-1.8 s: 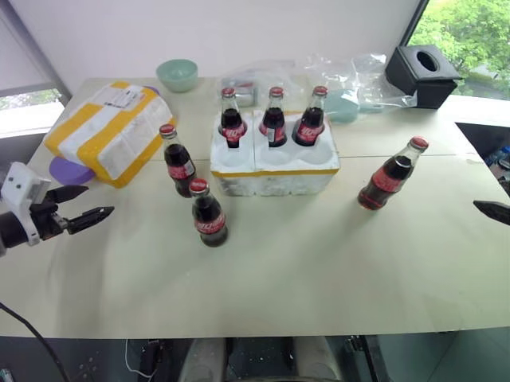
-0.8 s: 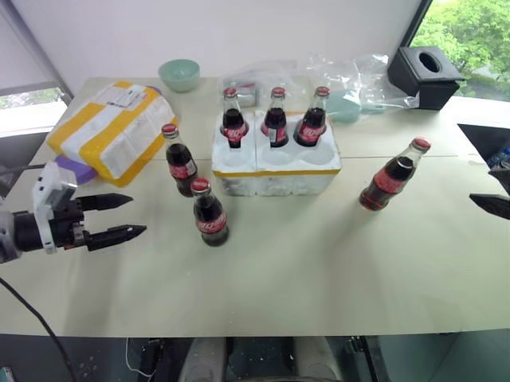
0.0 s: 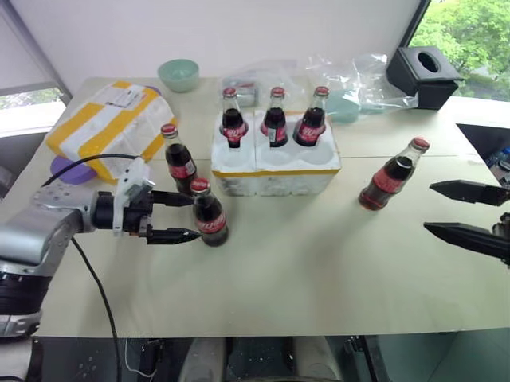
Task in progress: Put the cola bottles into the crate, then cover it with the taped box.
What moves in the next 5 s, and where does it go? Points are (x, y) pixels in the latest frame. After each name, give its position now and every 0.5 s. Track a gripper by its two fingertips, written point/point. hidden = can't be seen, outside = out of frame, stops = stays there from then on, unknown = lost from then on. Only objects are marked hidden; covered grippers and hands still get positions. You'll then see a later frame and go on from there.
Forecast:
glass cola bottle: (209, 214) (209, 214) (207, 199) (204, 184) (225, 152) (255, 137) (286, 122) (286, 132) (282, 143) stops
left gripper: (196, 201)/(202, 235) (206, 201)/(212, 233) (205, 185)/(214, 220) (204, 169)/(216, 207) (226, 140)/(239, 175) (259, 128)/(270, 156) (292, 115)/(301, 136) (296, 123)/(304, 147) (281, 120)/(295, 146) (239, 102)/(259, 128) (181, 133)/(202, 156)
right gripper: (423, 224)/(429, 186) (404, 216)/(413, 180) (395, 211)/(405, 176) (386, 206)/(398, 173) (385, 205)/(397, 173) (386, 203)/(401, 171) (388, 200)/(406, 168) (387, 199)/(404, 166) (382, 198)/(399, 165) (374, 199)/(389, 165) (362, 204)/(374, 168)

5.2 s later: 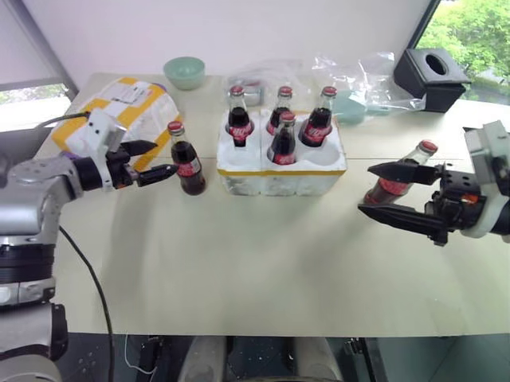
glass cola bottle: (181, 163) (181, 163) (186, 159) (168, 134) (149, 107) (194, 81) (241, 113) (239, 120) (241, 133) (241, 142) (236, 142)
left gripper: (158, 145)/(179, 167) (180, 159)/(198, 180) (185, 157)/(201, 174) (171, 138)/(189, 156) (155, 113)/(175, 135) (201, 93)/(218, 113) (243, 119)/(257, 143) (240, 127)/(251, 148) (243, 137)/(252, 159) (235, 135)/(246, 163) (194, 133)/(191, 165)
right gripper: (357, 206)/(367, 169) (354, 204)/(364, 168) (353, 206)/(363, 171) (353, 204)/(363, 167) (353, 200)/(364, 162) (351, 195)/(365, 158) (353, 195)/(369, 159) (353, 196)/(368, 160) (352, 200)/(368, 163) (353, 212)/(369, 173) (363, 224)/(379, 189)

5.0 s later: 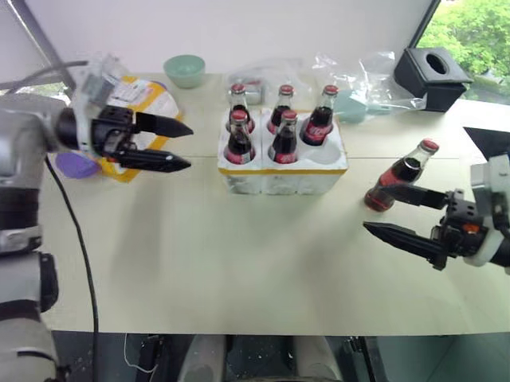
glass cola bottle: (391, 177) (391, 177) (391, 177) (391, 177) (385, 171) (357, 145) (330, 131) (318, 141) stops
left gripper: (194, 133)/(191, 165) (221, 161)/(221, 195) (228, 160)/(231, 197) (229, 158)/(233, 194) (229, 155)/(234, 192) (229, 155)/(235, 191) (228, 154)/(235, 190) (219, 154)/(229, 187) (72, 140)/(116, 174) (57, 149)/(92, 177) (69, 146)/(93, 168)
right gripper: (363, 224)/(379, 189) (396, 210)/(428, 199) (390, 184)/(421, 176) (374, 179)/(402, 170) (357, 170)/(384, 162) (326, 151)/(354, 142) (300, 140)/(328, 131) (292, 150)/(320, 132) (366, 158)/(394, 135) (359, 176)/(382, 145) (363, 170)/(387, 135)

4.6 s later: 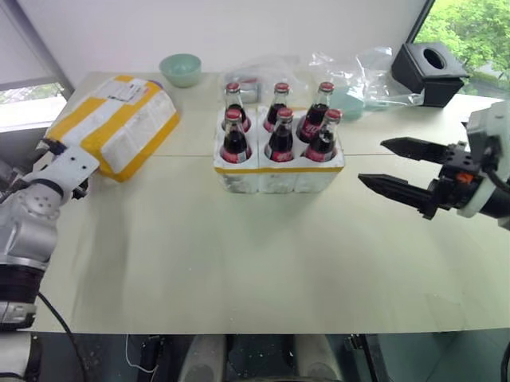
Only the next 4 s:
white foam box with yellow tape: (111, 132) (112, 129) (112, 124) (108, 112) (113, 72) (192, 31) (276, 70) (284, 100) (280, 115)
left gripper: (60, 148)/(94, 175) (71, 145)/(93, 166) (80, 142)/(91, 158) (75, 137)/(86, 154) (65, 94)/(79, 111) (117, 48)/(126, 69) (183, 60)/(186, 83) (199, 78)/(198, 103) (179, 111)/(187, 154)
right gripper: (358, 175)/(380, 143) (365, 168)/(389, 133) (371, 162)/(396, 123) (374, 156)/(401, 116) (379, 161)/(405, 124) (381, 161)/(408, 129) (383, 160)/(412, 132) (383, 157)/(413, 130) (385, 161)/(413, 135)

